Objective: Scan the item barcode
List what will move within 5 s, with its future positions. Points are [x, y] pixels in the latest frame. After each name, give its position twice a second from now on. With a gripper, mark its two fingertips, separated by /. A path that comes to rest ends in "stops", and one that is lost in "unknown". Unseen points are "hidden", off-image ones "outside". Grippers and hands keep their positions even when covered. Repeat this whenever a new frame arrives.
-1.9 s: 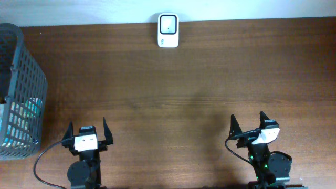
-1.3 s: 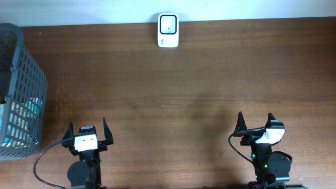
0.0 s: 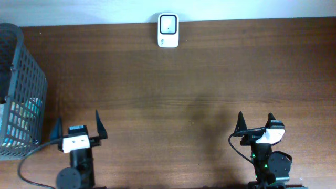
white and yellow snack bag: [12, 123] hidden [12, 123] [12, 123] [12, 123] hidden hidden [142, 68] [163, 99] stops
left gripper: [59, 117]/[97, 110] [99, 57]/[99, 77] outside outside outside outside outside [136, 61]/[136, 69] [126, 59]/[127, 72] outside outside

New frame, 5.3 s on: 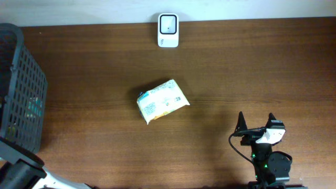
small green pouch: [9, 131] hidden hidden [105, 88] [131, 99] [133, 100] stops

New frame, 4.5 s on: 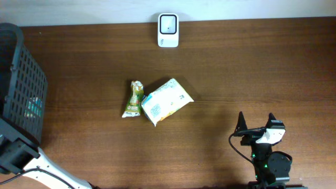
white and yellow snack bag: [166, 101] [166, 101] [166, 101] [166, 101] [166, 101] [166, 101] [166, 101] [166, 101] [166, 101] [166, 101] [173, 104]
small green pouch: [134, 100] [134, 100] [134, 100] [135, 100] [136, 100] [136, 100] [136, 100] [136, 100] [136, 100] [136, 100] [149, 104]
white tube with gold cap: hidden hidden [78, 67] [116, 93] [122, 97] [122, 97] [122, 97] [122, 97] [122, 97] [122, 97] [138, 99]
teal tissue pack: [33, 108] hidden hidden [33, 108] [33, 108] [33, 108] [33, 108] [41, 106] [69, 101] [97, 97] [124, 96]
left gripper: outside outside [82, 63]/[82, 73] [116, 59]/[117, 72] outside outside outside [37, 98]/[37, 114] [66, 94]/[65, 107] [94, 90]/[93, 100] [122, 90]/[121, 99]

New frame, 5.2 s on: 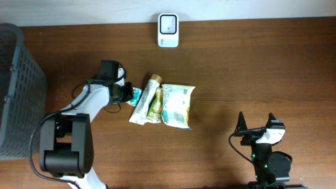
white and yellow snack bag: [177, 106] [177, 106] [177, 106] [177, 106] [180, 106] [187, 105] [194, 104] [203, 89] [213, 71] [188, 34] [185, 23]
teal tissue pack: [133, 97] [111, 93] stops
left gripper: [132, 90]/[130, 100] [104, 81]/[110, 96] [85, 52]/[91, 72] stops
right gripper: [240, 111]/[270, 113] [240, 111]/[270, 113] [223, 117]/[248, 111] [179, 119]/[183, 113] [160, 117]/[153, 112] [179, 111]/[175, 107] [199, 105]/[197, 102] [211, 90]/[210, 87] [222, 73]/[221, 70] [192, 40]/[194, 38] [184, 27]/[187, 25]

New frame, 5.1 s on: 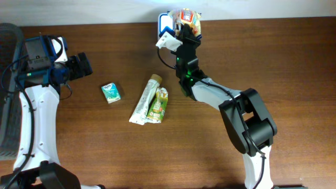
white and yellow snack bag: [186, 22] [175, 10] [176, 14] [224, 39] [274, 67] [278, 82] [281, 94] stops
small green pouch: [158, 106] [158, 106] [158, 106] [158, 106] [158, 106] [158, 106] [158, 106] [159, 106] [164, 107] [168, 108] [168, 108]
right gripper: [184, 25]/[187, 24] [173, 14]/[176, 13] [174, 17]/[177, 16] [227, 42]/[228, 40] [281, 66]/[279, 62] [286, 66]/[273, 55] [264, 71]/[246, 56] [160, 94]/[161, 87] [166, 100]/[173, 99] [180, 90]/[176, 87] [180, 94]/[176, 92]

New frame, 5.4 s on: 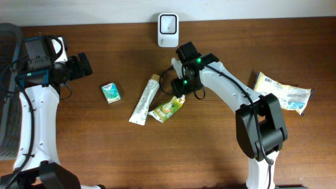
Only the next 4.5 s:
small green pouch: [168, 108] [170, 109] [173, 112] [174, 115] [175, 113] [169, 86] [176, 67] [180, 56] hidden [179, 10]
right gripper: [180, 97]/[176, 96] [181, 101]/[190, 100] [180, 106]/[188, 103] [179, 116]/[174, 106] [180, 119]/[175, 108] [174, 98]/[175, 90] [179, 80]/[179, 75] [176, 52]/[176, 47] [173, 22]/[173, 19] [184, 18]/[186, 15]

